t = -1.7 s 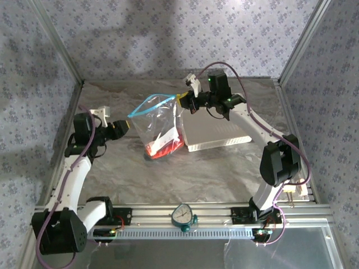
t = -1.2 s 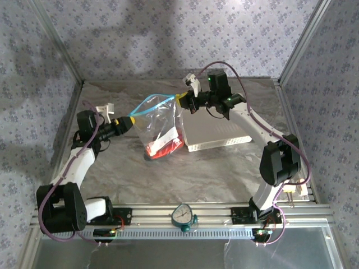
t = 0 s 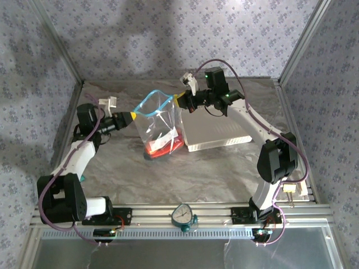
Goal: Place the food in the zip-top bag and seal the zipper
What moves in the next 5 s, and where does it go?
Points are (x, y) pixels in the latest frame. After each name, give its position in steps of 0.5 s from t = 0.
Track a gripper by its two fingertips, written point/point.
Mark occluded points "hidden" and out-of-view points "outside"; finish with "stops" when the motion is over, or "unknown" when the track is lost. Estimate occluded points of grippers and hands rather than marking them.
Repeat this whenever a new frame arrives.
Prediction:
clear zip-top bag of toy food with blue zipper: (159, 123) (155, 121) (151, 118) (149, 116) (146, 115) stops
robot's left gripper: (134, 115)/(135, 115) (120, 93)/(121, 93) (119, 105)/(120, 105) (115, 99)/(116, 99) (113, 99)/(113, 99) (113, 99)/(113, 99) (112, 99)/(113, 99) (104, 95)/(109, 94) (143, 80)/(150, 85) (157, 87)/(162, 93) (164, 90)/(168, 97)
robot's right gripper: (174, 101)/(174, 101) (174, 96)/(174, 96) (175, 102)/(175, 102) (173, 101)/(173, 101) (169, 105)/(170, 104) (166, 110)/(169, 106) (167, 104)/(167, 104) stops

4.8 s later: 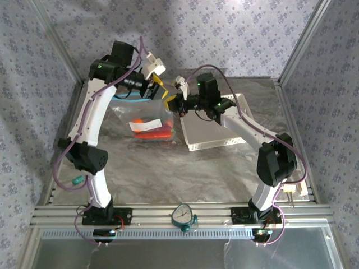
robot's left gripper: (162, 86)/(167, 93) (164, 93)/(167, 98) (166, 98)/(167, 99) (165, 97)/(165, 98) (162, 97)/(163, 98) (158, 97)/(158, 98) (151, 96)/(151, 97) (140, 96)/(141, 96) (137, 97)/(138, 98) (132, 97)/(133, 98) (128, 97)/(129, 97)
robot's right gripper: (164, 104)/(164, 104) (164, 104)/(164, 103) (164, 104)/(164, 103) (164, 102)/(164, 102) (164, 102)/(164, 102) (164, 102)/(164, 101) (165, 101)/(165, 101) (165, 100)/(165, 100) (167, 102)/(167, 102) (169, 102)/(169, 102) (173, 100)/(173, 100)

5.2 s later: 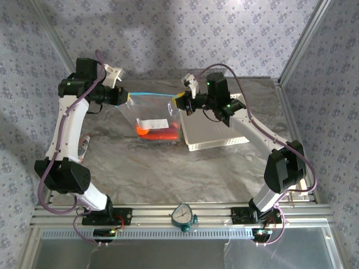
clear zip-top bag of toy food with blue zipper: (151, 117) (151, 118) (149, 119) (147, 121) (150, 120) (156, 116) (157, 115) stops
robot's left gripper: (126, 97)/(127, 97) (120, 100)/(121, 100) (113, 104)/(114, 104) (107, 104)/(109, 104) (118, 105)/(119, 105) (128, 91)/(129, 91) (132, 93)/(133, 93) (138, 93)/(141, 93) (129, 83)/(134, 82) (157, 108)/(159, 108) (162, 112)/(164, 112)
robot's right gripper: (173, 100)/(173, 100) (173, 100)/(173, 100) (170, 104)/(170, 104) (164, 111)/(164, 110) (171, 98)/(171, 98) (174, 91)/(175, 91) (177, 92)/(181, 92) (176, 92)/(185, 91) (191, 87)/(204, 85) (201, 112)/(212, 110) (197, 120)/(208, 118)

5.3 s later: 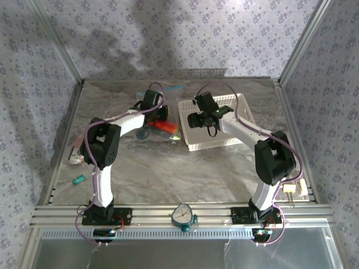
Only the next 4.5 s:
clear zip-top bag of toy food with blue zipper: (159, 115) (159, 117) (155, 117) (153, 118) (153, 118) stops
white perforated plastic basket: (217, 121) (217, 121) (211, 122) (210, 122) (210, 122) (210, 122) (208, 119) (206, 116) stops
robot's left gripper: (164, 112)/(166, 112) (163, 117)/(165, 117) (153, 101)/(156, 101) (131, 111)/(135, 111) (104, 122)/(124, 119) (99, 134)/(118, 131) (102, 132)/(121, 130) (102, 131)/(122, 129) stops
robot's right gripper: (192, 121)/(203, 119) (178, 122)/(187, 122) (170, 120)/(178, 121) (181, 115)/(191, 115) (228, 112)/(242, 112) (256, 126)/(271, 131) (253, 140)/(269, 144) (246, 130)/(261, 132) (241, 130)/(260, 131) (241, 130)/(260, 131)

